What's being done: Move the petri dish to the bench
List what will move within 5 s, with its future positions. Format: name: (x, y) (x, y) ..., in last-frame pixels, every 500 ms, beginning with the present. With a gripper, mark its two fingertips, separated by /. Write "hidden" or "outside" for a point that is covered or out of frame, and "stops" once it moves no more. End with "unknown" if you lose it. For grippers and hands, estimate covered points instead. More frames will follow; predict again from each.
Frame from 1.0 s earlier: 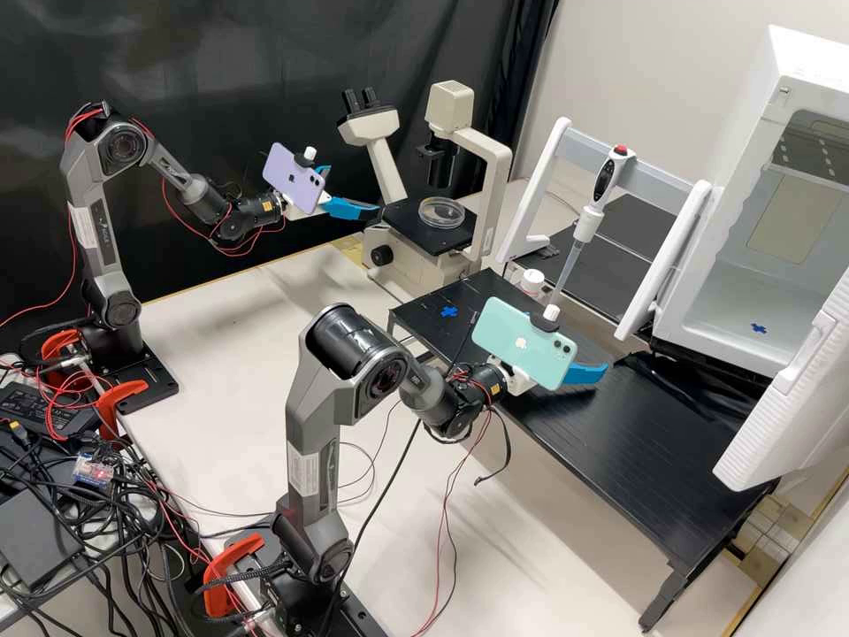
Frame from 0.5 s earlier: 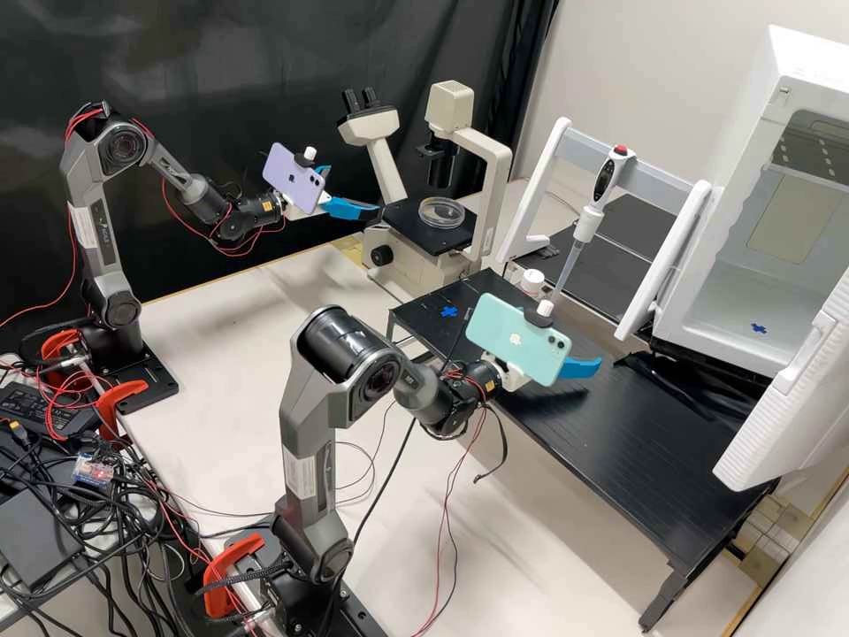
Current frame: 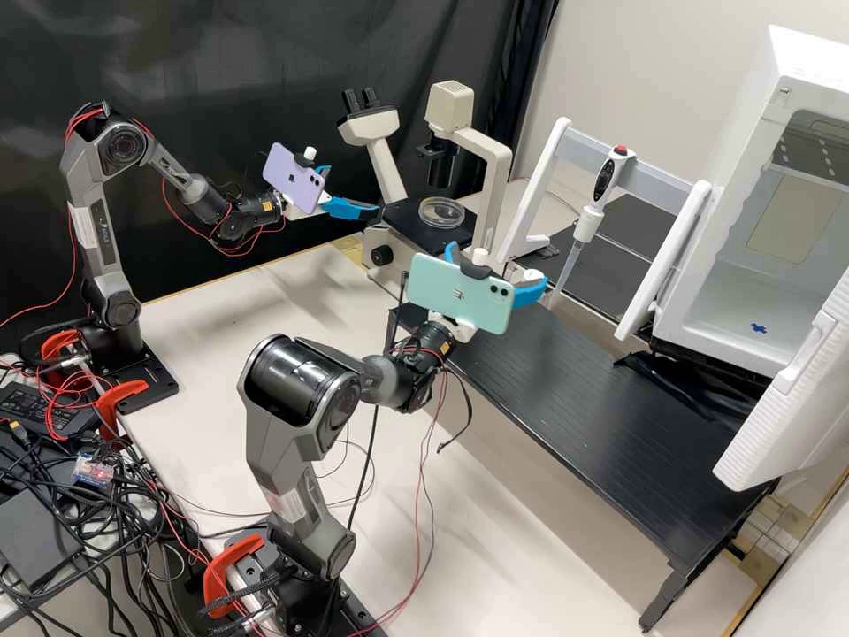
robot's right gripper: (549, 288)/(462, 248) (482, 219)/(392, 206) (452, 201)/(368, 196) (459, 198)/(380, 186) (469, 219)/(396, 201) (476, 223)/(404, 201) (476, 227)/(406, 206) (460, 225)/(428, 215) (456, 227)/(423, 218) (457, 230)/(424, 221) (461, 232)/(428, 223)

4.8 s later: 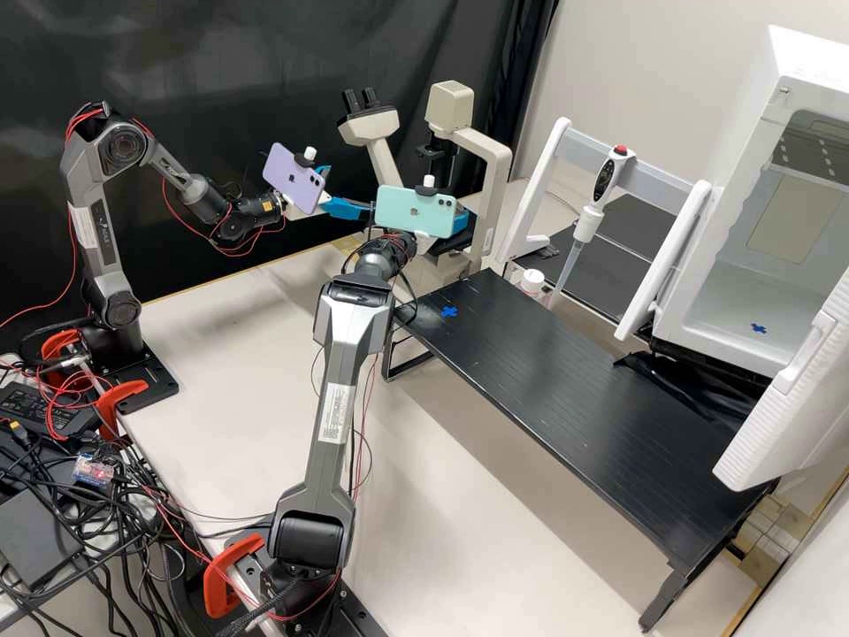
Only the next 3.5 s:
clear petri dish: (442, 212) hidden hidden (464, 276) (453, 291) (451, 301) stops
robot's right gripper: (457, 230)/(424, 221) (467, 237)/(433, 228) (495, 253)/(457, 238) (497, 276)/(455, 263) (473, 296)/(432, 286) (478, 307)/(439, 295) (503, 315)/(419, 291) (504, 317)/(421, 292)

